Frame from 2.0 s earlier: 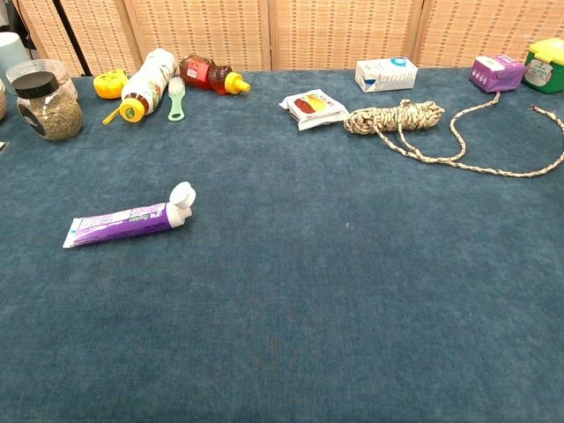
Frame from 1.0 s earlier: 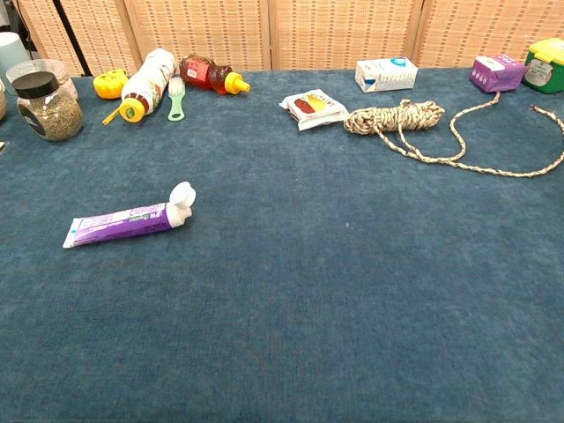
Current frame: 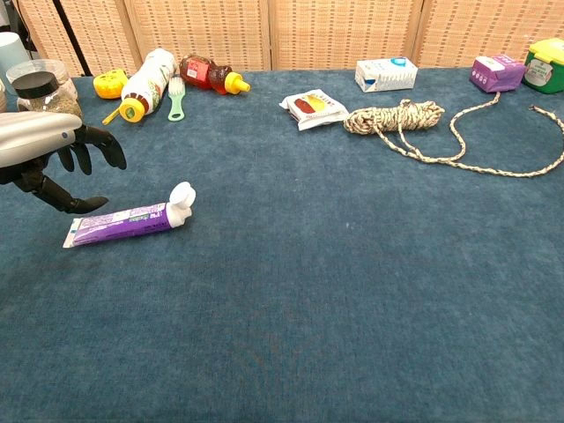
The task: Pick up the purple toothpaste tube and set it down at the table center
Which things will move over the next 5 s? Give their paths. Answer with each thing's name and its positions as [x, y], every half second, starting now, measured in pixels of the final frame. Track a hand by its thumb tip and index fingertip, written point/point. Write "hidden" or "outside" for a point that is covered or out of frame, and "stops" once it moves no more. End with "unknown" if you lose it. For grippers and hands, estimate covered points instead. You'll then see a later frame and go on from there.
purple toothpaste tube: [131, 221] [131, 221] [131, 221] [131, 221] [131, 227] [133, 187] [140, 145] [169, 123] [206, 117] [246, 118] [273, 122]
left robot hand: [107, 200]/[123, 167] [140, 225]/[153, 192] [151, 228]/[162, 197] [150, 235]/[164, 202] [153, 232]/[166, 204] [155, 191]/[172, 164] [162, 150]/[188, 125] [190, 131]/[221, 109] [226, 127]/[258, 106] [265, 128]/[296, 109] [293, 132]/[322, 114]
right robot hand: outside outside outside outside outside outside outside [549, 175]/[506, 41] [516, 180]/[469, 64] [474, 184]/[424, 81] [453, 186]/[403, 84]

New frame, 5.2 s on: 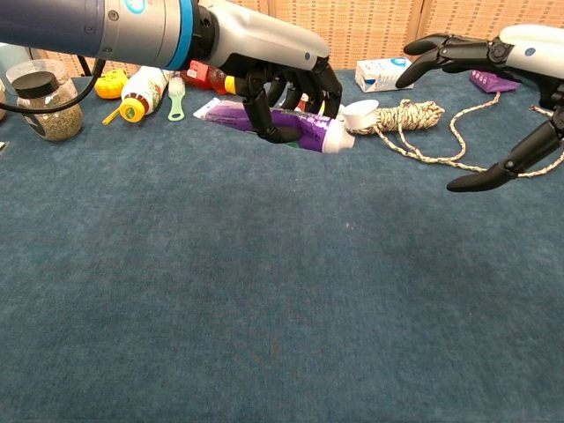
purple toothpaste tube: [280, 124] [288, 123] [290, 125] [292, 119] [292, 112] [291, 108] [273, 115] [276, 107] [283, 101] [302, 100] [334, 98]
left robot hand: [300, 134]/[330, 117] [308, 134]/[338, 117] [310, 135]/[339, 119] [309, 128]/[337, 111] [309, 119]/[338, 102] [310, 115]/[338, 96] [291, 123]/[320, 105] [295, 113]/[323, 95] [304, 107]/[331, 88] [324, 107]/[349, 86] [356, 105]/[379, 83]
right robot hand: [449, 187]/[398, 85] [438, 195]/[385, 94] [431, 203]/[377, 103] [434, 210]/[381, 116] [424, 212]/[373, 122] [420, 207]/[375, 127] [451, 183]/[407, 70] [459, 98]/[425, 36] [515, 18]/[455, 15] [553, 0]/[468, 6] [540, 0]/[456, 6]

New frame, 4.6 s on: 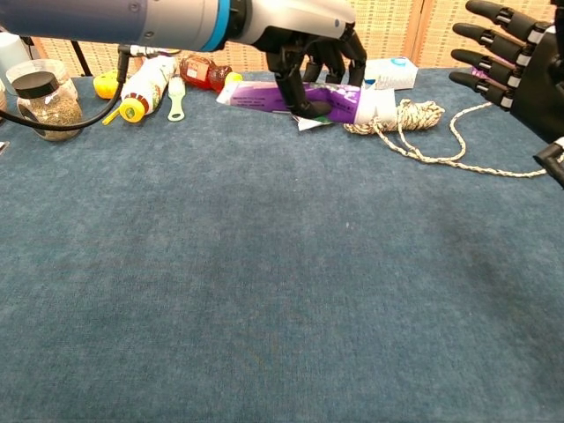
purple toothpaste tube: [308, 100] [341, 98] [369, 98] [391, 100] [402, 102] [402, 101] [388, 97] [343, 111] [311, 149] [302, 194] [307, 214]
left robot hand: [330, 108]/[354, 86] [363, 105]/[385, 82] [392, 104]/[411, 80] [414, 105]/[431, 80] [426, 107]/[442, 82] [427, 105]/[443, 81] [413, 101]/[430, 77] [367, 117]/[386, 93] [322, 140]/[345, 127] [290, 149]/[321, 144] [200, 101]/[241, 86]
right robot hand: [555, 0]/[467, 5] [536, 0]/[453, 7] [523, 0]/[446, 8] [512, 0]/[439, 8] [500, 0]/[434, 9] [494, 0]/[430, 9] [511, 0]/[442, 4] [548, 0]/[469, 0] [562, 0]/[495, 0] [562, 0]/[522, 0] [562, 44]/[548, 7]

